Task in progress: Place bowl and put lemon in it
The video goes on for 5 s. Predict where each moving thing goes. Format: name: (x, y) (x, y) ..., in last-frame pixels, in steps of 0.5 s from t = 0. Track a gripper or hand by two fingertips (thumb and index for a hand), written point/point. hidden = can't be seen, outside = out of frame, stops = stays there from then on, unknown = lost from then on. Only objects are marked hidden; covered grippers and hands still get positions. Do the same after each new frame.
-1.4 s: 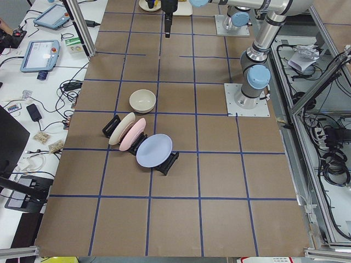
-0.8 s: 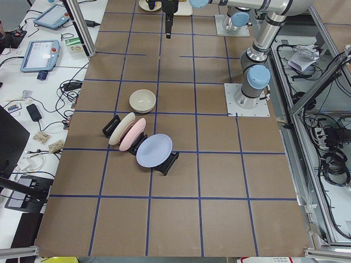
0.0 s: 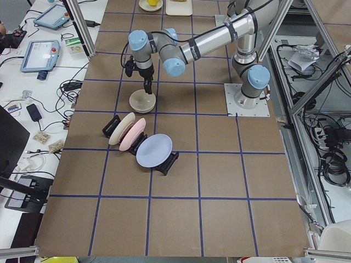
cream bowl: (143, 101) (143, 101) (143, 101) (143, 100) (143, 98) (143, 96) (147, 65) (154, 49) (158, 48) (159, 50) (159, 51)
right gripper: (150, 94)/(148, 91) (147, 103)/(146, 99) (144, 112)/(144, 107) (142, 115)/(142, 109) (142, 111)/(142, 107) (142, 108)/(142, 105) (147, 75)/(147, 72) (154, 58)/(154, 55) (157, 56)/(157, 54) (156, 58)/(156, 55) (158, 52)/(158, 49)
hand on the left: outside outside outside outside outside (348, 112)/(348, 104) (333, 89)/(332, 83) (321, 78)/(319, 71) (314, 69)/(313, 62) (309, 54)/(309, 48) (301, 47)/(300, 42)
hand on the right: outside outside outside outside outside outside (335, 196)/(333, 202) (327, 185)/(325, 192) (325, 172)/(322, 178) (330, 160)/(327, 166) (334, 152)/(331, 157)

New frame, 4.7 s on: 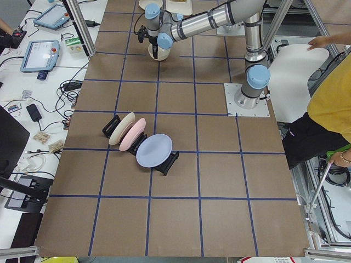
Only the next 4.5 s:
yellow lemon: hidden hidden hidden (158, 38) (158, 43) (159, 48) (159, 51) stops
right gripper: (155, 59)/(155, 56) (160, 49)/(160, 45) (163, 41)/(163, 38) stops
left gripper: outside outside outside (157, 42)/(157, 37) (157, 47)/(157, 41) (157, 52)/(157, 46) (157, 55)/(157, 49) (157, 55)/(157, 49) (154, 40)/(154, 35) (147, 14)/(147, 10)
hand on the left: (308, 49)/(308, 43) (297, 46)/(296, 41) (292, 62)/(291, 59) (298, 113)/(295, 115) (311, 118)/(306, 122) (323, 123)/(316, 128) (324, 125)/(317, 130) (314, 123)/(307, 130) (304, 117)/(299, 123) (294, 107)/(290, 113)
hand on the right: (331, 156)/(329, 162) (336, 149)/(333, 155) (335, 146)/(332, 152) (325, 151)/(321, 157) (328, 138)/(325, 145) (331, 125)/(330, 132) (329, 114)/(328, 120) (320, 105)/(320, 110) (306, 96)/(305, 101) (287, 88)/(285, 95)

